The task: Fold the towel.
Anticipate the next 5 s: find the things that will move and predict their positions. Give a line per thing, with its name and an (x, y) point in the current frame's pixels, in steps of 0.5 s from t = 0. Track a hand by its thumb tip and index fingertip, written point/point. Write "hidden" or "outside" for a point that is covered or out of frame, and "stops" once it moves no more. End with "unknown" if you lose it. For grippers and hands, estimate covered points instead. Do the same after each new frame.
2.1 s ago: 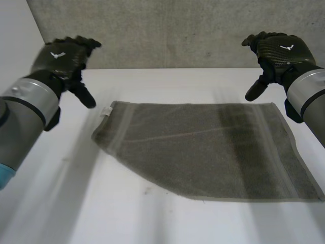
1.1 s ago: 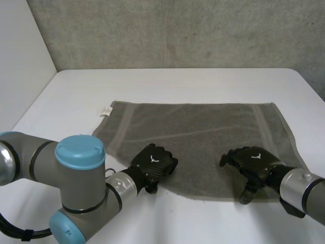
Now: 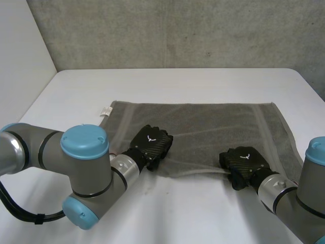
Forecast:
gray towel: (204, 141) (203, 140) (203, 139) (203, 139) (202, 138) (200, 136) (189, 130) (176, 123) (166, 120) (161, 124) (155, 129)
left robot hand: (151, 168)/(167, 151) (185, 185)/(203, 151) (155, 163)/(165, 136) (124, 140)/(126, 120) (138, 155)/(144, 132) (152, 169)/(162, 145) (140, 154)/(150, 131) (121, 131)/(131, 112) (114, 123)/(124, 103) (124, 140)/(137, 110) (135, 156)/(150, 116)
right robot hand: (235, 185)/(223, 166) (235, 173)/(226, 158) (235, 172)/(226, 156) (236, 171)/(226, 154) (237, 166)/(229, 150) (239, 161)/(232, 146) (235, 144)/(228, 130) (230, 125)/(222, 111) (227, 117)/(219, 103) (227, 127)/(219, 114) (226, 138)/(218, 124)

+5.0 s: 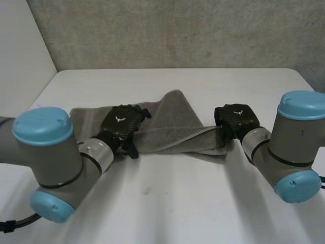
gray towel: (155, 129) (155, 129) (158, 125) (179, 114) (192, 119) (176, 47) (160, 124) (161, 124) (161, 124) stops
left robot hand: (135, 156)/(150, 116) (132, 157)/(142, 125) (102, 137)/(108, 121) (94, 96)/(105, 75) (96, 100)/(107, 79) outside (96, 132)/(105, 118) (94, 129)/(102, 116) (91, 126)/(99, 114) (89, 124)/(97, 113) (91, 128)/(98, 115)
right robot hand: (226, 138)/(218, 124) (228, 136)/(220, 123) (233, 125)/(225, 111) (255, 78)/(244, 62) (262, 73)/(247, 59) outside (227, 144)/(217, 129) (234, 147)/(226, 133) (241, 151)/(234, 136) (246, 152)/(240, 137) (253, 135)/(246, 121)

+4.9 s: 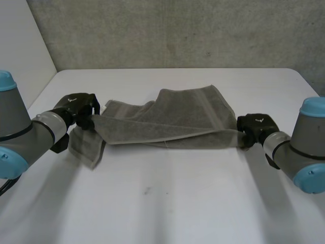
gray towel: (161, 124) (177, 126) (203, 146) (203, 148) (201, 150) (201, 150) (201, 150) (202, 151) (201, 152) (201, 152) (183, 106)
left robot hand: (90, 126)/(97, 114) (98, 143)/(107, 126) (103, 148)/(115, 128) (109, 168)/(125, 127) (95, 182)/(112, 151) (93, 171)/(108, 147) (89, 158)/(103, 135) (90, 156)/(105, 133) (91, 159)/(106, 137) (91, 149)/(103, 131) (83, 105)/(94, 88)
right robot hand: (246, 143)/(240, 130) (293, 83)/(285, 70) (279, 115)/(271, 103) (277, 123)/(269, 111) (274, 127)/(267, 115) (273, 129)/(265, 117) (275, 130)/(267, 118) (281, 134)/(271, 120) (279, 137)/(268, 123) (278, 136)/(268, 123) (292, 103)/(283, 89)

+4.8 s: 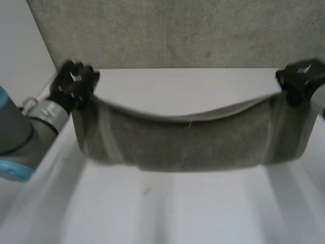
gray towel: (193, 136) (173, 74) (180, 80) (173, 97) (175, 115) (186, 138) (183, 146) (181, 148) (181, 148) (181, 148) (251, 158)
left robot hand: (83, 105)/(94, 88) outside (65, 3)/(75, 0) (78, 75)/(86, 68) (64, 113)/(73, 102) (61, 119)/(69, 106) (79, 126)/(85, 113) (90, 131)/(96, 95) (85, 127)/(93, 79) (86, 136)/(95, 89) (88, 140)/(97, 91)
right robot hand: (292, 103)/(283, 89) outside (279, 8)/(272, 0) (261, 86)/(250, 73) (283, 126)/(269, 109) (302, 125)/(287, 107) (271, 126)/(258, 109) (266, 122)/(251, 90) (282, 100)/(271, 55) (278, 166)/(266, 142) outside

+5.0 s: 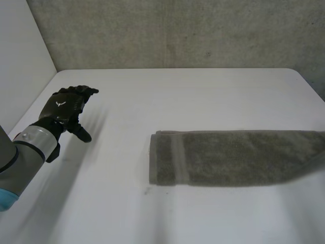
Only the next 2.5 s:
gray towel: (251, 158) (228, 158) (207, 158) (199, 158) (190, 158) (185, 158)
left robot hand: (88, 140)/(97, 91) (93, 142)/(103, 93) (99, 144)/(109, 94) (109, 142)/(120, 91) (120, 140)/(132, 88) (126, 138)/(139, 86)
right robot hand: outside outside (222, 160)/(201, 116) (204, 170)/(179, 127) (185, 180)/(157, 138) (174, 186)/(144, 145)

